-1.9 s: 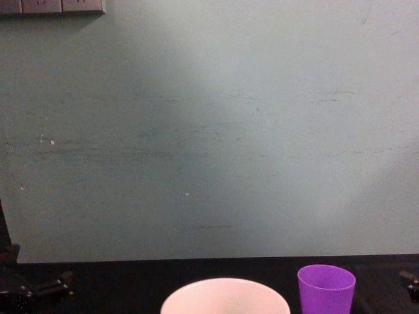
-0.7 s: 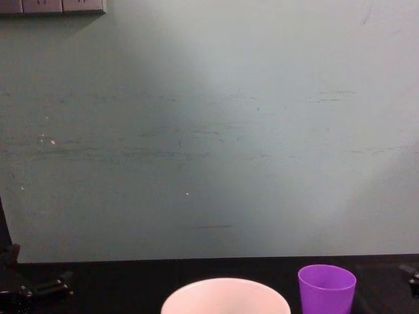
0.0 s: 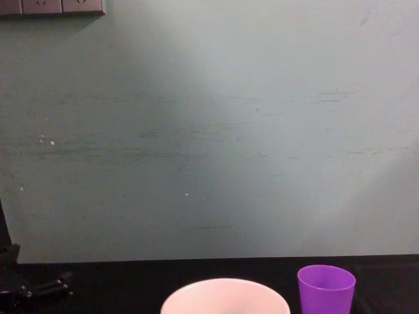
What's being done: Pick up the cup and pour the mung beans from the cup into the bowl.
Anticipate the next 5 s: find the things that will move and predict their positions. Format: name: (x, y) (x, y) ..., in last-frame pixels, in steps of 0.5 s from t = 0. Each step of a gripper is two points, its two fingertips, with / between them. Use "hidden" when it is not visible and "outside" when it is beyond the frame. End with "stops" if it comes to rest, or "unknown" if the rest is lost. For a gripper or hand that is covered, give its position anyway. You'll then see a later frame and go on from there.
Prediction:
purple plastic cup: (325, 304) (325, 304) (325, 304) (325, 304) (325, 304) (325, 304) (325, 287) (325, 270) (326, 243) (335, 166) (335, 137)
right gripper: outside (339, 313)/(377, 291) (318, 312)/(361, 289) (302, 301)/(347, 278) (295, 292)/(339, 272) (296, 295)/(338, 276) (296, 277)/(340, 259) (297, 259)/(341, 242) (298, 232)/(343, 217) (306, 152)/(349, 142) (305, 120)/(349, 113)

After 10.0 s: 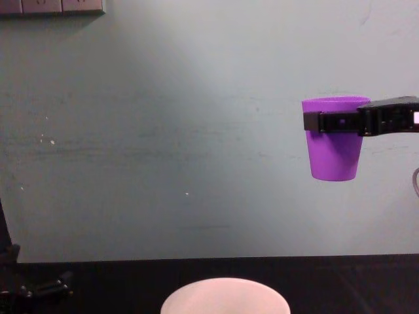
purple plastic cup: (335, 137) (335, 137) (335, 137) (335, 137) (335, 137) (335, 137) (335, 138) (329, 170) (319, 222) (306, 240) (295, 238)
right gripper: (304, 121)/(349, 113) (304, 121)/(349, 113) (304, 121)/(349, 113) (304, 121)/(349, 113) (304, 121)/(349, 113) (304, 121)/(349, 113) (305, 122)/(349, 114) (299, 159)/(342, 144) (288, 219)/(329, 192) (276, 248)/(306, 208) (267, 254)/(287, 205)

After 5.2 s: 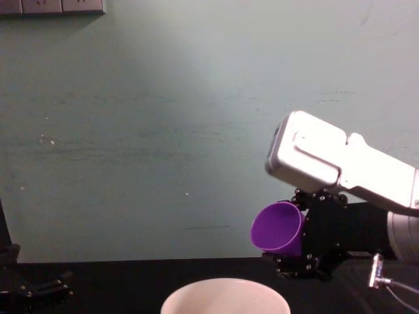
purple plastic cup: (291, 237) (290, 239) (287, 237) (284, 242) (283, 251) (278, 249) (273, 241) (275, 234) (291, 218) (310, 211) (340, 241)
mung beans: hidden (293, 249) hidden (286, 253) (276, 267) (263, 277) (251, 287) hidden hidden hidden hidden
right gripper: (264, 256)/(280, 204) (265, 260)/(273, 205) (265, 265)/(263, 207) (269, 270)/(257, 216) (272, 281)/(254, 226) (268, 283)/(244, 232) (267, 277)/(237, 229) (270, 270)/(239, 226) (275, 248)/(266, 196) (284, 232)/(299, 178) (309, 238)/(354, 210)

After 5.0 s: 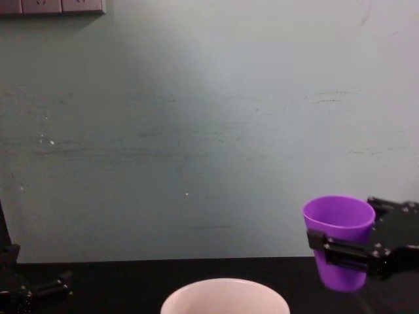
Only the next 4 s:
purple plastic cup: (340, 241) (352, 284) (353, 300) (347, 309) (346, 311) stops
right gripper: (309, 238)/(354, 210) (325, 280)/(371, 256) (326, 296)/(372, 277) (320, 307)/(365, 286) (319, 309)/(363, 287) (317, 310)/(360, 283) (327, 279)/(371, 251) (344, 232)/(392, 211) outside

